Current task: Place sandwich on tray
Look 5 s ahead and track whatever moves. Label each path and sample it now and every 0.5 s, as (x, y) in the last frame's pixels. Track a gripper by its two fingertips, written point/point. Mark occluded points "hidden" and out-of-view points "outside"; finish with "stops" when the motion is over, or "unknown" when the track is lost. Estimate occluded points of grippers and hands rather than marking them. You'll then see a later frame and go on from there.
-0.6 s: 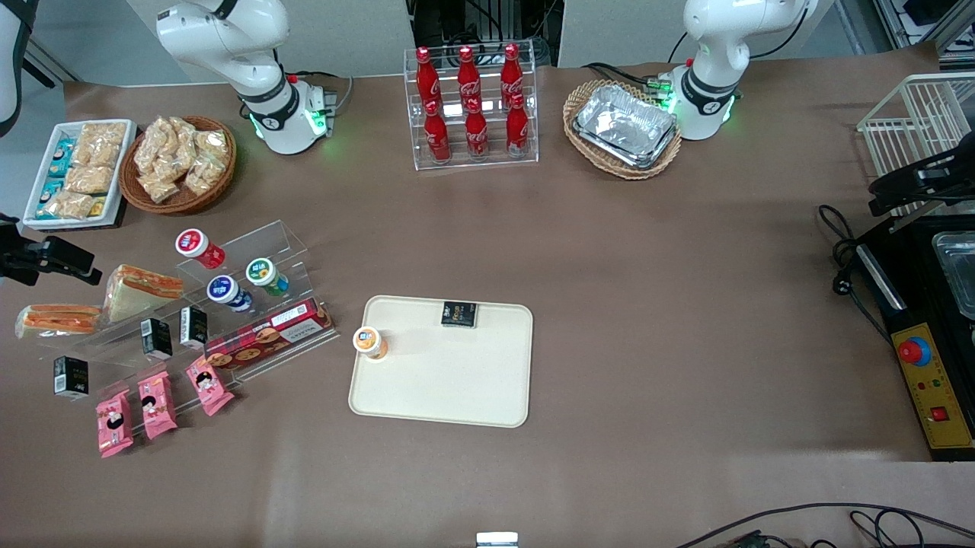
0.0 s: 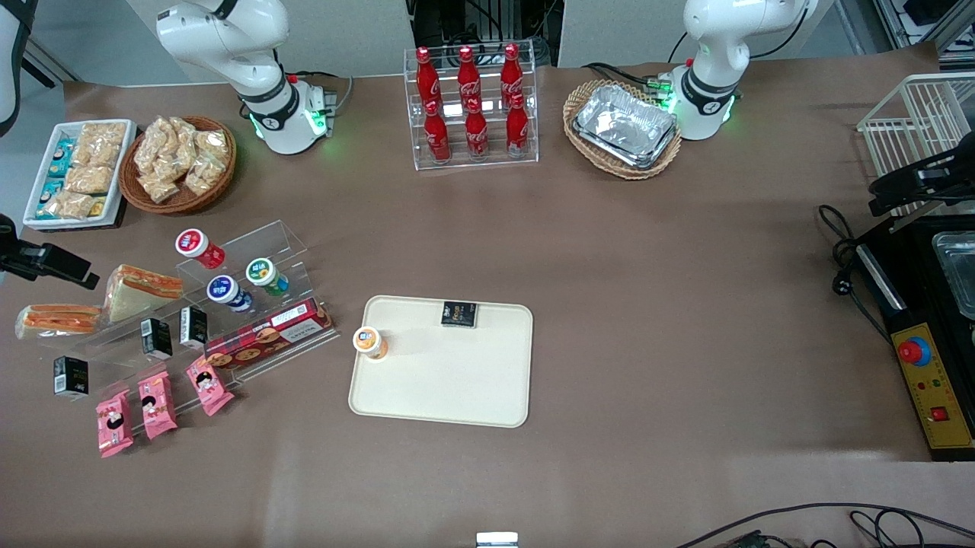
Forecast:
wrapped sandwich: (59, 320) (59, 320) (59, 320) (59, 320) (59, 320) (59, 320) (59, 320) (54, 326) (26, 333) (32, 334) (123, 339)
gripper: (44, 275)/(97, 284) (41, 263)/(78, 291) (5, 249)/(15, 295) (7, 275)/outside (17, 296)/outside (43, 304)/(25, 348) (55, 307)/(38, 347) (53, 323)/(45, 341) (17, 332)/(13, 343) (21, 331)/(17, 341) (124, 335)/(121, 347)

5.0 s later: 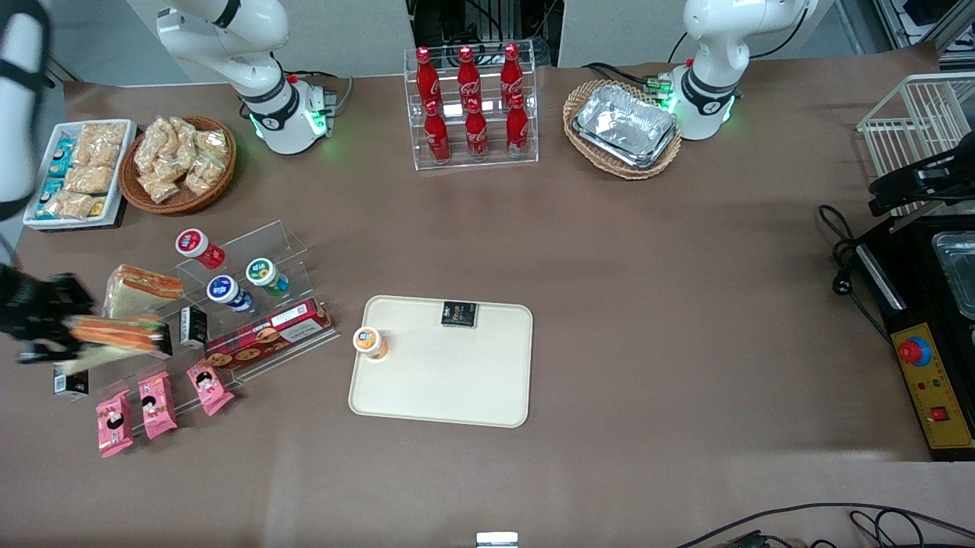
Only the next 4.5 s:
wrapped sandwich: (113, 338) (244, 353) (358, 368) (407, 381) (443, 392) stops
gripper: (113, 335)/(109, 346) (255, 337)/(252, 348) (356, 365)/(352, 375) (414, 386)/(410, 395) (452, 386)/(449, 394) (451, 384)/(444, 401) (422, 380)/(411, 423) (318, 360)/(326, 406) (191, 339)/(224, 372) (71, 303)/(119, 313)

